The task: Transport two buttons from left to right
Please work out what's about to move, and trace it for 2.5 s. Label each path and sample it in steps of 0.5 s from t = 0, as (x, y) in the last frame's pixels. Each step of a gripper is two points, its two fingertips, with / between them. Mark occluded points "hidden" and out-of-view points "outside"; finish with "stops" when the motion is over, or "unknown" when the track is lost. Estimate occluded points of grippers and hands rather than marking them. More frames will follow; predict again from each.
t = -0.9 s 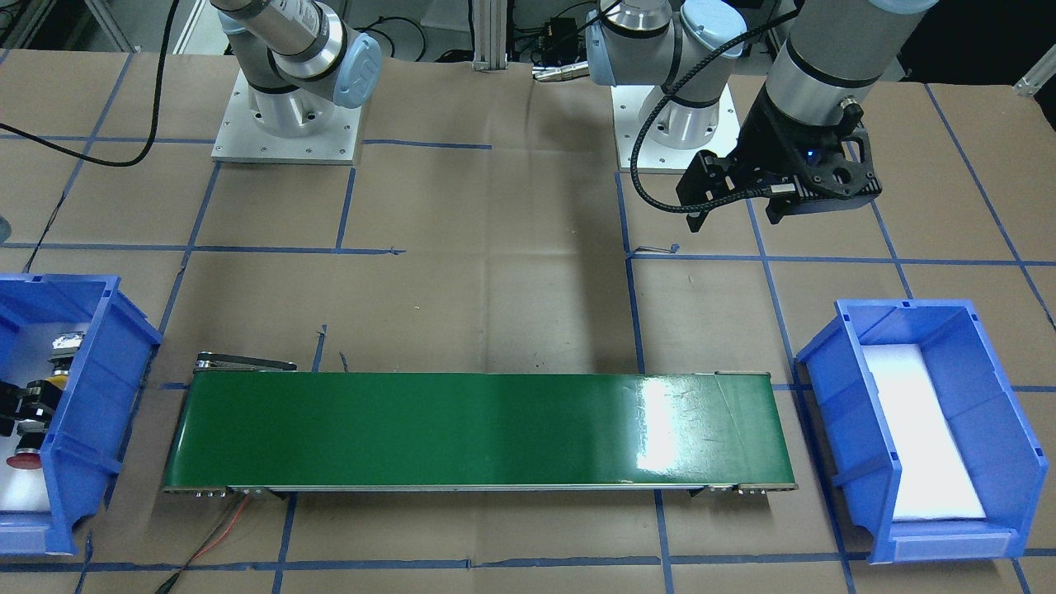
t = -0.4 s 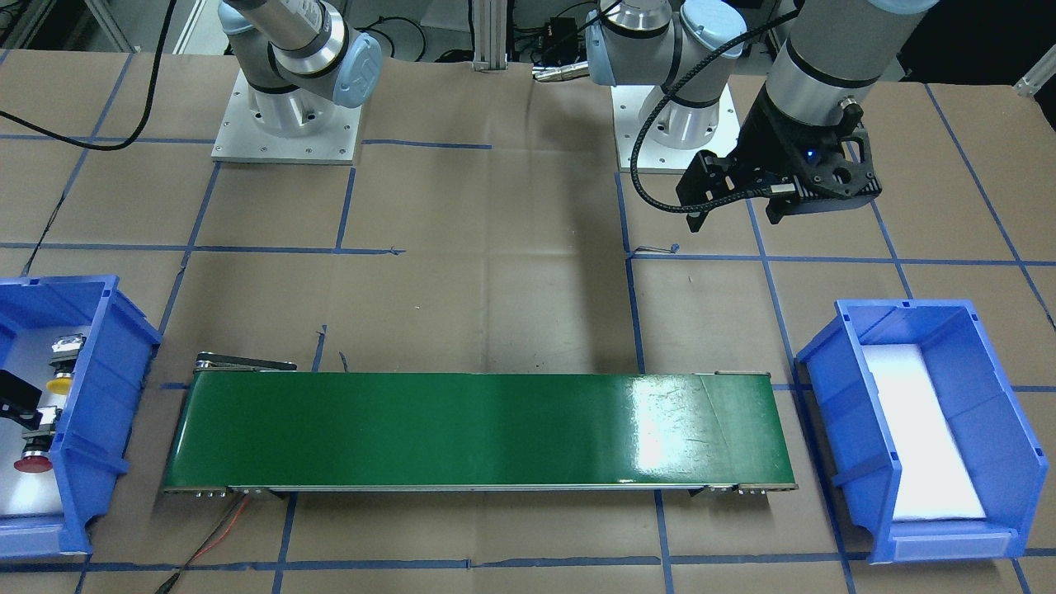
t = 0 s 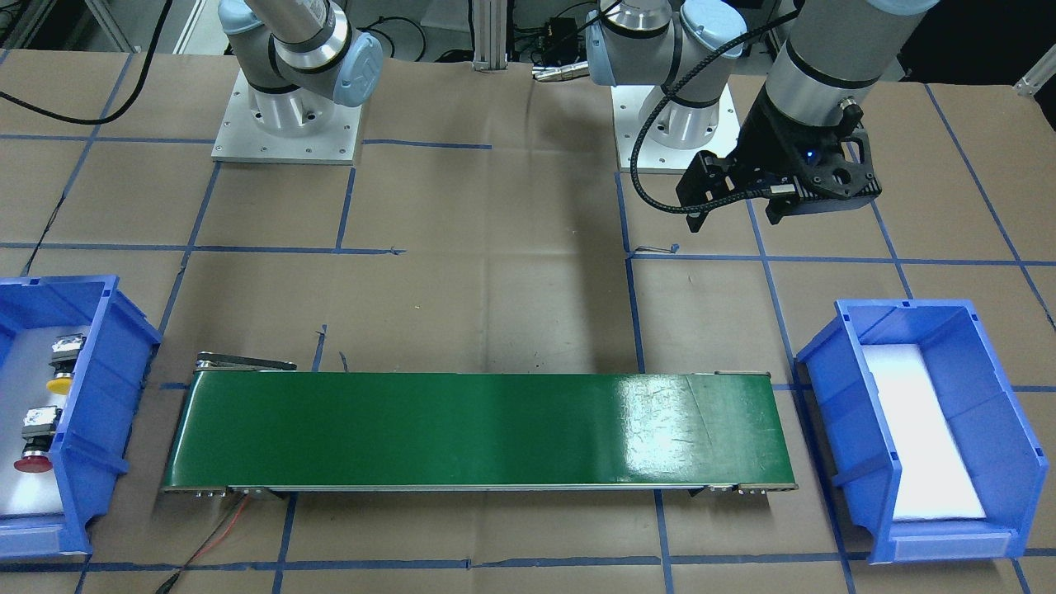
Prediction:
robot's right gripper: outside (66, 335)/outside (238, 249)/(150, 238) (323, 220)/(241, 211) (334, 219)/(253, 212) (334, 220)/(252, 213)

